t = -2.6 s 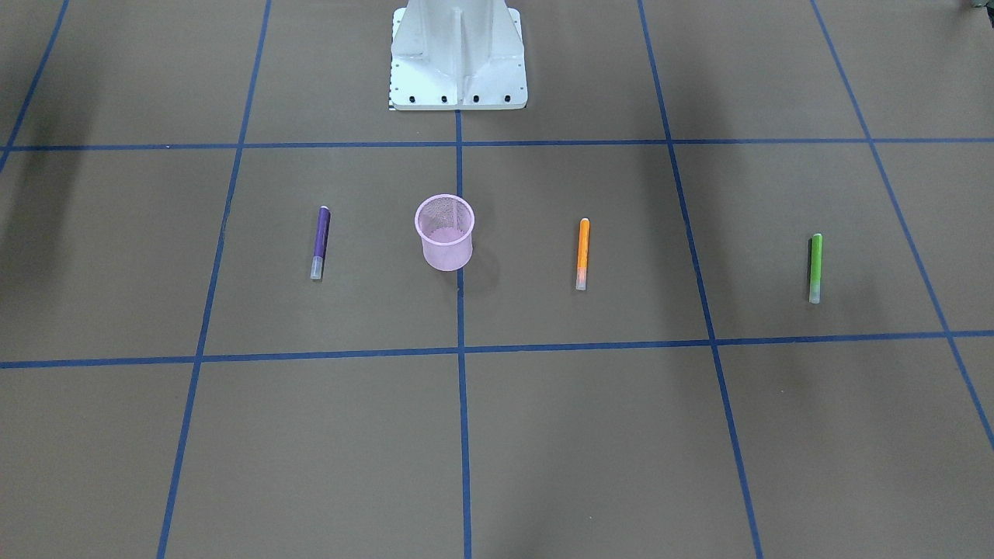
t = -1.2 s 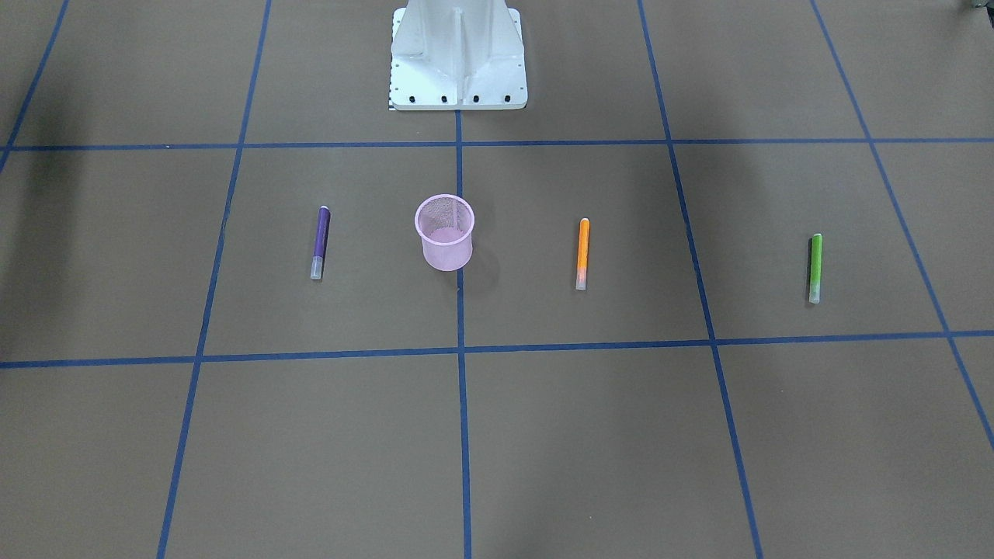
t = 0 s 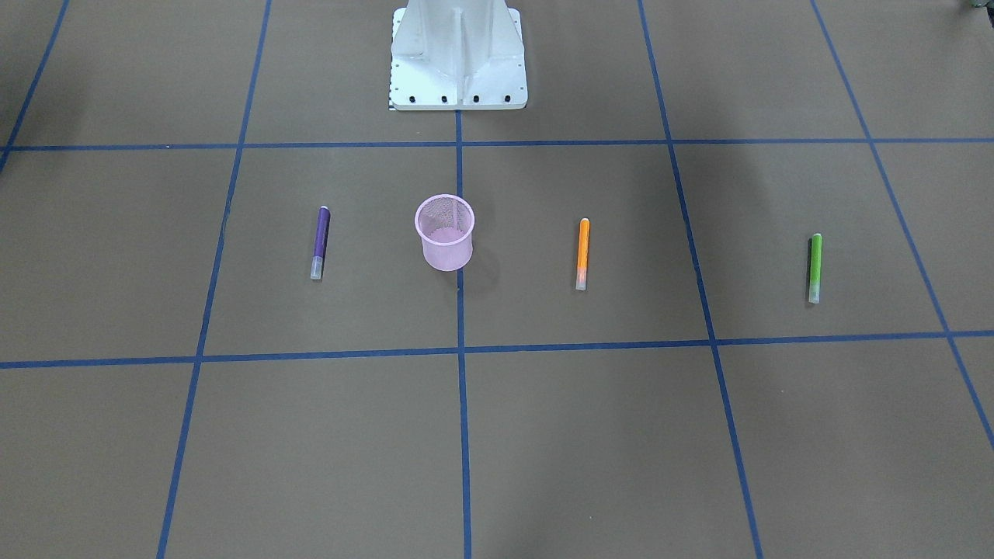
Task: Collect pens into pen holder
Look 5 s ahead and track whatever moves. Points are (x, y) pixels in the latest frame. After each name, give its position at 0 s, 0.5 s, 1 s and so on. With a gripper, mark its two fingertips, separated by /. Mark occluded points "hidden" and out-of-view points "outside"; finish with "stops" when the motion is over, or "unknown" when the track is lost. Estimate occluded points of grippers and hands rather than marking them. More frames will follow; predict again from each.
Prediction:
robot's left gripper: outside outside outside outside outside outside outside outside outside outside outside/(976, 193)
robot's right gripper: outside outside outside outside outside outside outside outside outside (122, 297)/(111, 305) (317, 250)/(307, 258)

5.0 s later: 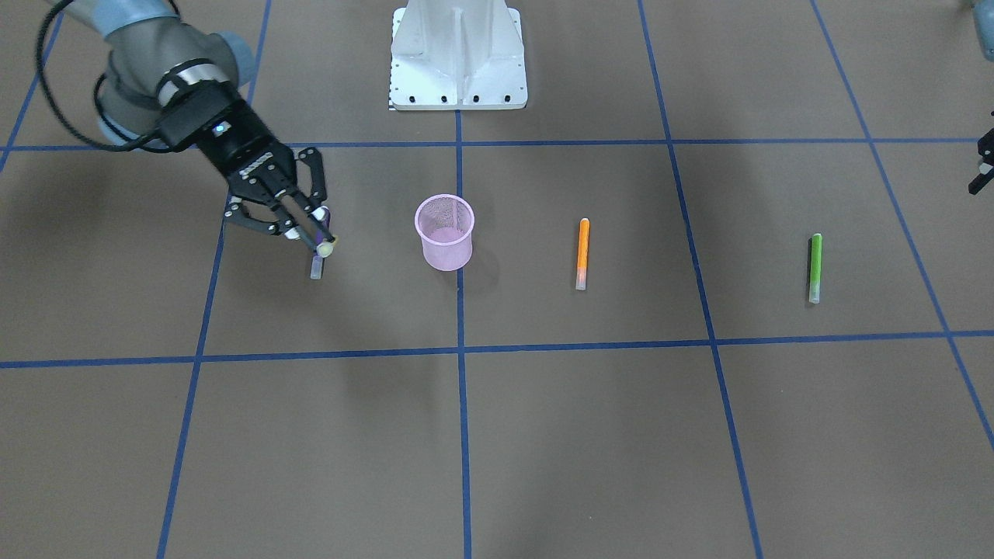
yellow pen: (315, 238) (366, 223) (417, 208) (441, 209) (445, 223) (448, 237) stops
robot's left gripper: outside/(975, 193) outside/(959, 197) outside/(957, 197) outside/(957, 197) outside/(953, 198) (945, 238)/(883, 210) (903, 269)/(843, 252) (858, 302)/(805, 288) (835, 301)/(809, 294) (826, 295)/(804, 289) (824, 290)/(808, 285)
robot's right gripper: (329, 245)/(318, 253) (428, 202)/(419, 209) (442, 203)/(433, 209) (457, 204)/(440, 213) (476, 183)/(429, 209) (435, 217)/(382, 246) (275, 249)/(202, 276) (137, 265)/(53, 288) (122, 263)/(37, 287) stops

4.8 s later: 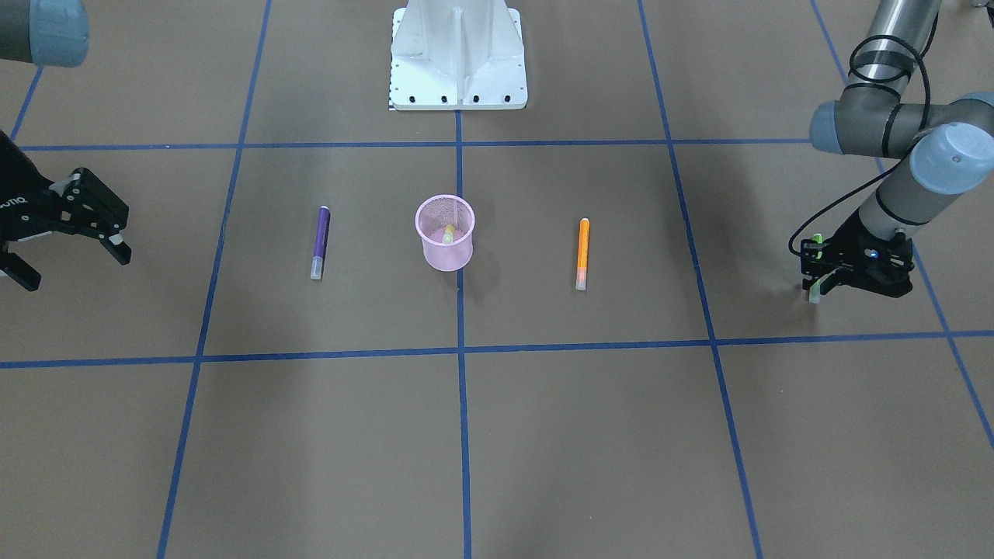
green pen: (815, 267) (808, 265) (801, 264) (765, 255) (657, 230) (541, 217) (446, 222) (438, 225) (445, 238) stops
robot's left gripper: (822, 292)/(805, 287) (825, 288)/(809, 284) (819, 286)/(809, 284) (779, 280)/(769, 275) (671, 252)/(662, 243) (511, 215)/(504, 205) (433, 225)/(426, 217) (429, 228)/(415, 208) (442, 229)/(406, 180) (464, 217)/(419, 170) (573, 192)/(516, 152)
robot's right gripper: (126, 260)/(41, 285) (125, 259)/(40, 284) (125, 259)/(40, 283) (123, 260)/(38, 284) (97, 262)/(9, 289) (70, 255)/outside (66, 256)/outside (65, 258)/outside (67, 259)/outside (75, 258)/outside (150, 253)/(73, 275)

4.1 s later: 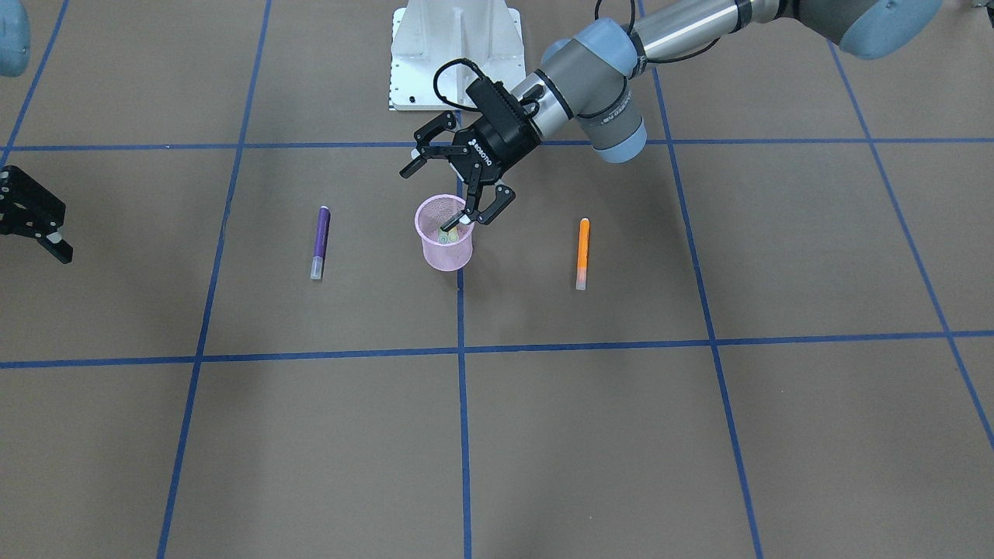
robot's left gripper: (441, 226)/(404, 177) (478, 214)/(432, 169) (592, 188)/(532, 150) (668, 181)/(603, 152) stops
robot's right gripper: (67, 259)/outside (83, 257)/outside (166, 252)/(91, 272) (266, 245)/(200, 252) (319, 241)/(262, 240) (333, 242)/(283, 240) (325, 245)/(298, 244) (325, 245)/(300, 244) (335, 250)/(314, 249) stops

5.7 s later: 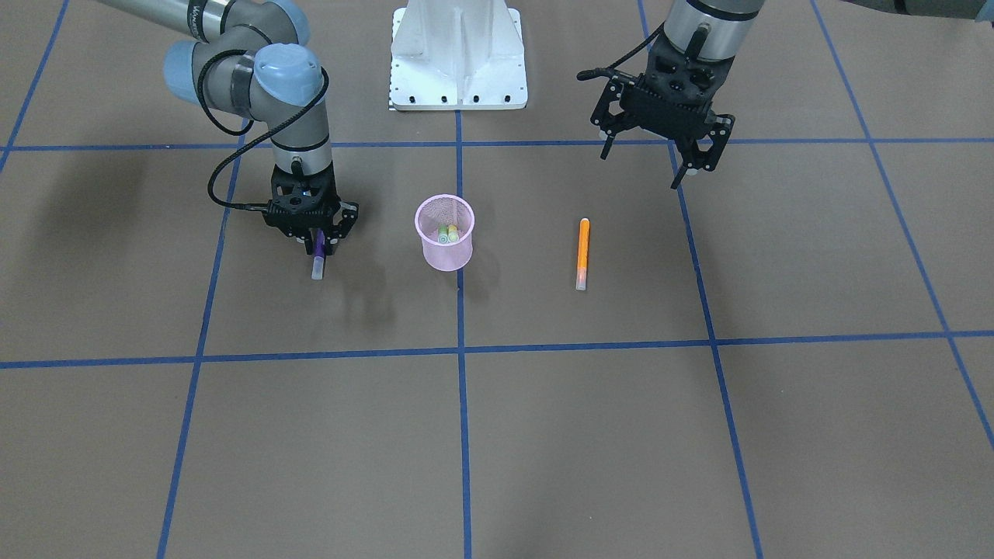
purple pen: (320, 242) (320, 242) (329, 246) (338, 250) (362, 241) (403, 218) (427, 218) (437, 236) stops
robot's left gripper: (672, 183)/(609, 156) (671, 184)/(608, 157) (670, 184)/(607, 157) (668, 186)/(605, 158) (663, 193)/(599, 166) (658, 208)/(596, 181) (657, 213)/(595, 185) (657, 212)/(595, 185) (658, 214)/(597, 187) (633, 217)/(574, 198) (621, 250)/(566, 237)
robot's right gripper: (329, 253)/(311, 253) (329, 253)/(312, 253) (327, 253)/(317, 253) (338, 256)/(327, 256) (376, 240)/(364, 241) (417, 216)/(405, 218) (434, 213)/(423, 214) (439, 219)/(427, 221) (464, 201)/(406, 210) (410, 253)/(345, 259) (293, 282)/(222, 290)

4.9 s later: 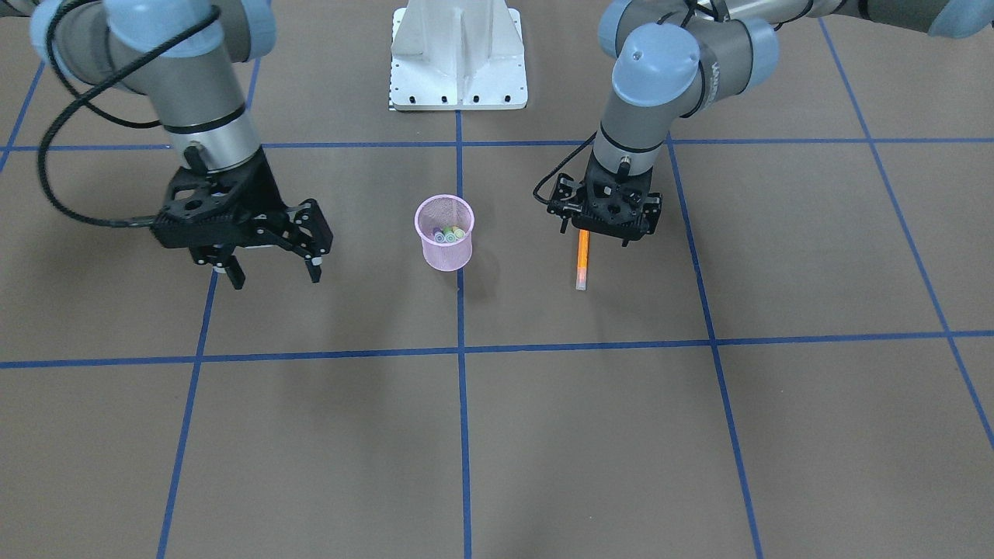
orange pen: (582, 253) (582, 253) (582, 253) (582, 253) (572, 250) (535, 231) (500, 216) (471, 209) (445, 204) (442, 212) (438, 219)
robot's left gripper: (622, 241)/(566, 228) (614, 265)/(563, 253) (605, 270)/(561, 260) (590, 275)/(567, 269) (580, 271)/(571, 268) (547, 252)/(538, 248) (490, 227)/(481, 220) (440, 196)/(433, 187) (434, 206)/(428, 197) (437, 219)/(424, 202) (457, 228)/(419, 180)
robot's right gripper: (317, 279)/(247, 285) (253, 285)/(179, 296) (238, 287)/(164, 298) (234, 286)/(160, 298) (233, 284)/(159, 296) (231, 280)/(156, 292) (229, 279)/(154, 291) (226, 280)/(151, 292) (225, 280)/(150, 293) (225, 280)/(150, 293) (171, 280)/(92, 298)

